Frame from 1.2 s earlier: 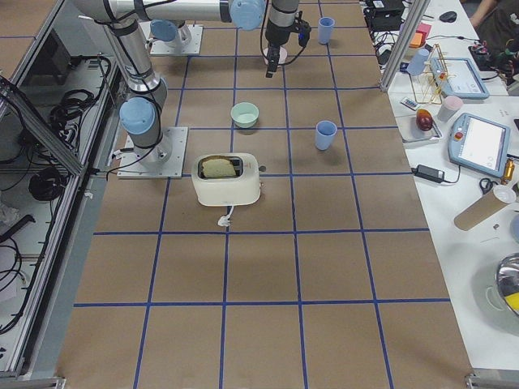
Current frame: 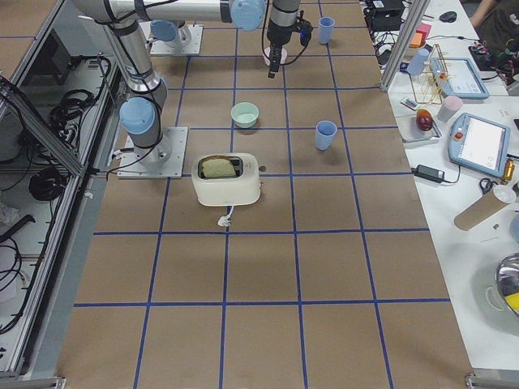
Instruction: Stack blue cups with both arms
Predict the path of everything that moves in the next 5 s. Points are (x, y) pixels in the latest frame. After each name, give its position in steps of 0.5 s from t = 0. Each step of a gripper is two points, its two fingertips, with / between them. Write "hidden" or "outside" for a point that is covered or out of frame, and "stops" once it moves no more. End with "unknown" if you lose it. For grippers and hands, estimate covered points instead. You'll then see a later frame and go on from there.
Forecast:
blue cup: (325, 135) (325, 135) (325, 135) (325, 135) (325, 135) (325, 135) (325, 135) (325, 135) (327, 131) (329, 128) (316, 100)
blue cup: (325, 30) (325, 30) (325, 30) (325, 30) (325, 30) (325, 30) (318, 45) (309, 62) (299, 69) (289, 77) (289, 78)
left gripper: (271, 78)/(273, 67) (276, 80)/(278, 69) (281, 82)/(282, 71) (292, 95)/(293, 84) (310, 119)/(310, 107) (326, 142)/(325, 130) (322, 148)/(322, 137) (319, 151)/(321, 140) (325, 143)/(325, 134) (330, 135)/(330, 128) (317, 106)/(317, 100)
right gripper: outside outside (322, 16)/(322, 8) (323, 19)/(323, 11) (324, 26)/(324, 17) (326, 32)/(326, 23) (318, 47)/(318, 40) (308, 63)/(308, 57) (299, 70)/(299, 64) (290, 77)/(291, 71) outside

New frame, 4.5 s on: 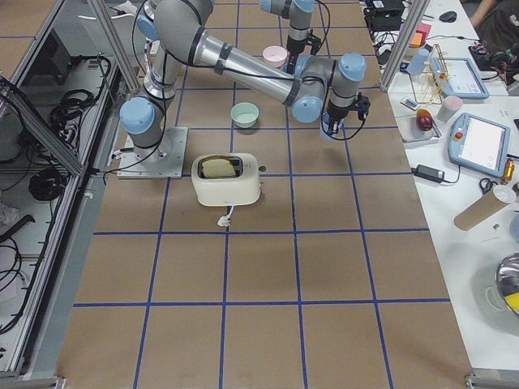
blue cup: (329, 127) (315, 98) (302, 69) (291, 48) (290, 51) (289, 55) (289, 60) (289, 66) stops
left gripper: (330, 135)/(330, 127) (316, 104)/(316, 97) (301, 74)/(302, 68) (290, 52)/(291, 46) (288, 56)/(289, 49) (287, 59)/(288, 53) (290, 63)/(291, 55) (294, 66)/(295, 58) (297, 70)/(297, 60) (296, 72)/(296, 62) (292, 72)/(293, 61)

